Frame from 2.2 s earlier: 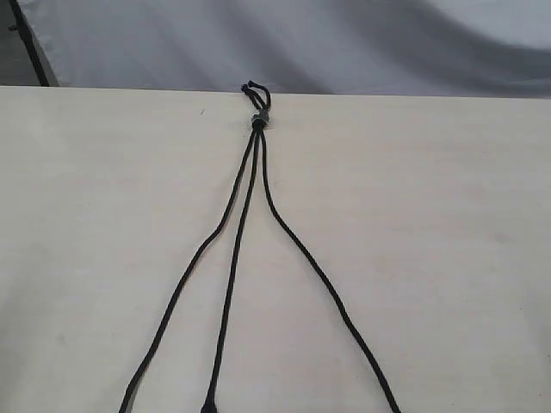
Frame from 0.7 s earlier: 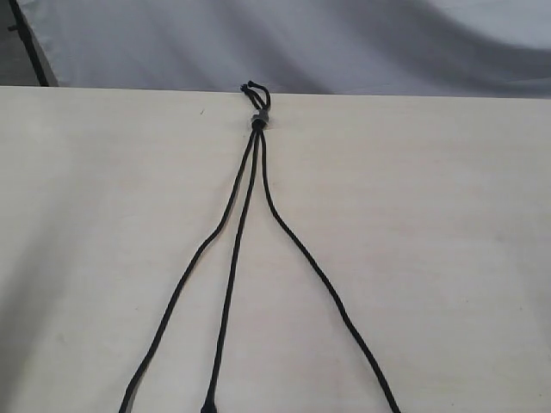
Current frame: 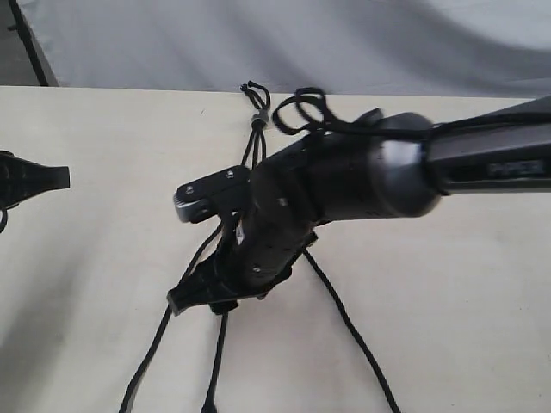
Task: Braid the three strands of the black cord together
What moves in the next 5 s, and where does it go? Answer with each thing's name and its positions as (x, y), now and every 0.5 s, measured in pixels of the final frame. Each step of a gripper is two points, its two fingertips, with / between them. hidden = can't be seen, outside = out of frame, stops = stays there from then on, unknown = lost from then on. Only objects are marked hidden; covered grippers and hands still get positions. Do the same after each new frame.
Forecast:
black three-strand cord: (246, 262) (259, 255) (273, 248) (286, 241) (287, 242) (288, 243) (288, 243) (277, 240) (263, 237) (239, 213) (236, 231)
robot's left gripper: (34, 177)/(34, 177) (34, 176)/(34, 176) (34, 176)/(34, 176) (34, 176)/(34, 176) (53, 180)/(59, 181) (215, 186)/(250, 198) (308, 244)/(341, 256) (310, 272)/(341, 286) (309, 274)/(311, 275) (173, 158)/(174, 160) (166, 238)/(167, 238)
robot's right gripper: (210, 306)/(248, 286) (298, 204)/(299, 202) (434, 198)/(435, 197) (423, 225)/(425, 225) (408, 231)/(447, 216) (477, 123)/(481, 122) (502, 124)/(502, 124) (500, 121)/(500, 121) (499, 119)/(500, 119) (499, 118)/(499, 118) (496, 113)/(496, 113)

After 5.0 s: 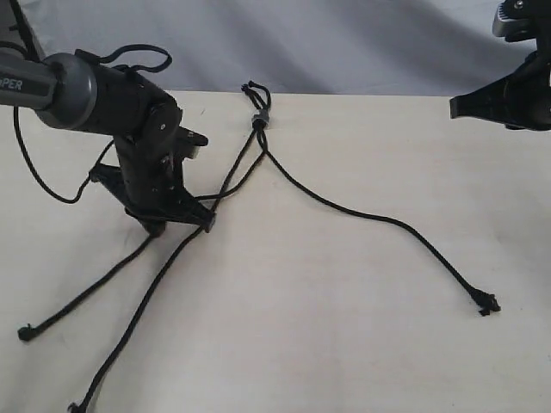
black three-strand cord: (236, 231) (281, 236) (263, 236) (260, 221) (253, 229) (253, 232) (253, 232) (253, 232) (257, 229) (263, 216) (278, 215)
robot's left gripper: (166, 238)/(167, 238) (234, 215)/(235, 216) (159, 226)/(161, 227) (139, 155)/(140, 155) (110, 210)/(111, 211) (85, 222)/(138, 229) (99, 115)/(101, 115) (91, 95)/(93, 95) stops
robot's right gripper: (496, 113)/(496, 113) (493, 110)/(493, 110) (493, 110)/(493, 110) (493, 109)/(493, 109) (493, 109)/(493, 109) (482, 111)/(482, 111) (316, 182)/(316, 181) (247, 298)/(279, 281) (266, 318)/(269, 316) (318, 201)/(318, 201) (443, 190)/(443, 190)

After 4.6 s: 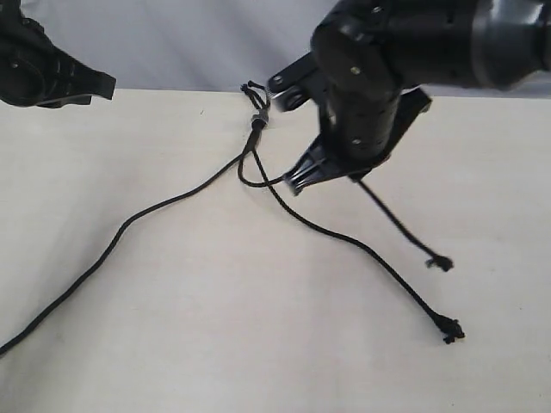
black three-strand cord: (265, 210) (281, 217) (271, 226) (263, 234) (263, 234) (263, 234) (263, 235) (263, 235) (249, 224) (237, 226) (237, 236)
robot's left gripper: (91, 94)/(93, 94) (91, 94)/(93, 94) (91, 94)/(93, 94) (98, 105)/(99, 105) (238, 185)/(251, 192) (299, 276)/(333, 303) (274, 281)/(304, 305) (281, 290)/(311, 312) (270, 283)/(271, 284) (144, 181)/(146, 183) (156, 263)/(157, 264)
robot's right gripper: (353, 176)/(354, 175) (444, 209)/(445, 208) (321, 308)/(321, 308) (331, 194)/(331, 193) (415, 177)/(416, 177) (424, 166)/(424, 166) (425, 164)/(425, 164) stops

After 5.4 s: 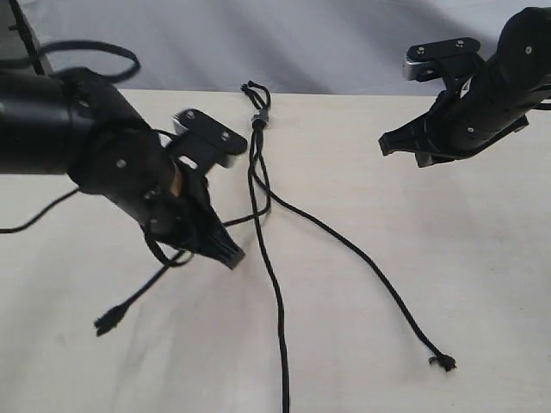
black three-strand cord: (269, 244) (261, 240) (260, 245) (261, 244) (266, 237) (270, 230) (275, 231) (253, 248) (242, 254) (248, 246) (254, 248)
robot's left gripper: (207, 245)/(209, 246) (144, 233)/(146, 233) (118, 248)/(161, 271) (61, 148)/(83, 155) (66, 140)/(67, 140) (67, 139)/(67, 140) (67, 139)/(67, 140) (67, 139)/(67, 139) (67, 139)/(67, 139) (67, 139)/(67, 139) (77, 140)/(77, 140)
robot's right gripper: (421, 161)/(421, 161) (420, 161)/(420, 161) (380, 167)/(380, 167) (250, 286)/(286, 262) (250, 329)/(281, 308) (285, 227)/(287, 226) (363, 220)/(365, 218) (323, 287)/(324, 286) (273, 240)/(274, 238) (343, 227)/(344, 226) (347, 245)/(382, 229)

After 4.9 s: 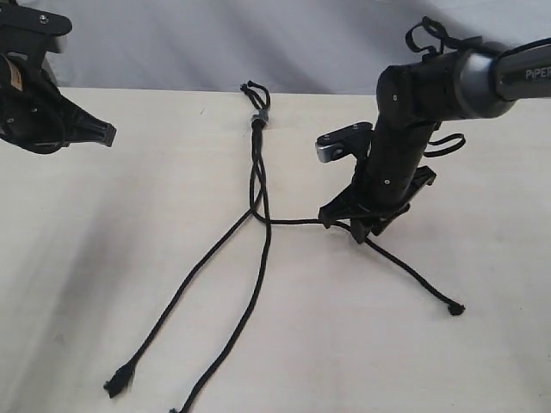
black three-strand cord: (254, 248) (254, 249) (253, 249) (249, 241) (239, 234) (242, 243) (251, 250) (235, 253) stops
robot's left gripper: (70, 138)/(71, 138) (225, 217)/(226, 217) (247, 299)/(271, 321) (259, 279)/(261, 280) (178, 214)/(179, 215) (202, 264)/(203, 265) (204, 243)/(206, 245) (167, 247)/(169, 249) (143, 236)/(173, 260) (49, 107)/(49, 107) (38, 78)/(39, 78)
robot's right gripper: (354, 240)/(372, 232) (370, 153)/(421, 127) (374, 150)/(424, 121) (373, 150)/(424, 120) (373, 149)/(423, 119) (370, 142)/(421, 113) (369, 141)/(420, 111) (369, 142)/(420, 113) (356, 152)/(408, 129) (232, 268)/(280, 226) (202, 364)/(231, 331)

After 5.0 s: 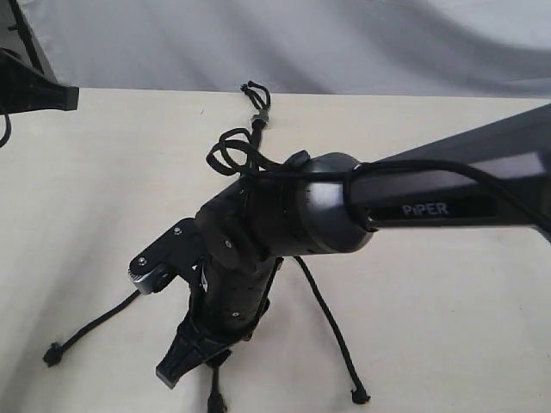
robot's left gripper: (38, 78)/(39, 78) (41, 79)/(41, 79) (43, 78)/(44, 78) (43, 78)/(44, 78) (43, 78)/(44, 78) (43, 78)/(44, 78) (63, 82)/(63, 82) (198, 159)/(199, 160) (227, 279)/(264, 307) (229, 312)/(264, 341) (254, 333)/(256, 334)
robot's right gripper: (202, 364)/(231, 331) (317, 235)/(319, 233) (312, 285)/(313, 283) (240, 293)/(241, 291) (326, 227)/(327, 225) (331, 267)/(351, 247) (316, 169)/(355, 133) (376, 122)/(425, 94) (410, 115)/(460, 92) stops

